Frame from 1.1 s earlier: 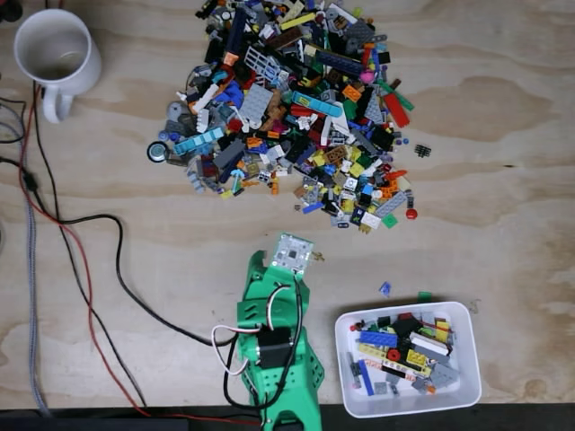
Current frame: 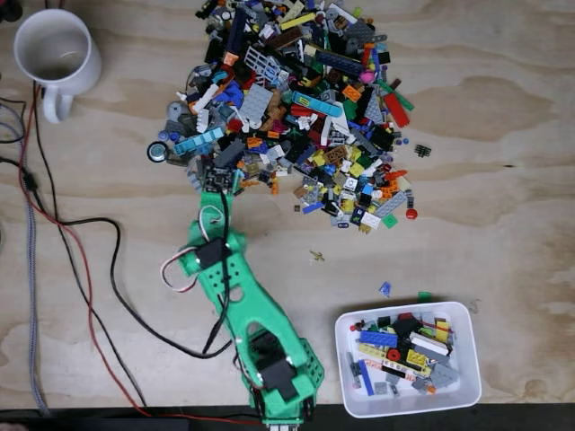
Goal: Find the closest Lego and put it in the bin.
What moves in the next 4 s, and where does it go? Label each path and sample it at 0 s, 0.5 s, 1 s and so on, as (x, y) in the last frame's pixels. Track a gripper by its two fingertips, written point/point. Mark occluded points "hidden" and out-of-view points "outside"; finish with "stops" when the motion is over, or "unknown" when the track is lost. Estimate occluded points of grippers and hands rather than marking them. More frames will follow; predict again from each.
small light gray Lego piece: (195, 179) hidden hidden hidden hidden hidden hidden hidden (424, 352)
gripper: (221, 240)/(217, 253) (211, 204)/(206, 217) (207, 200)/(203, 213) (200, 195)/(197, 206) (198, 197)/(196, 202) (238, 199)/(235, 204) (386, 292)/(380, 293) (420, 352)/(403, 349) (389, 251)/(372, 258)

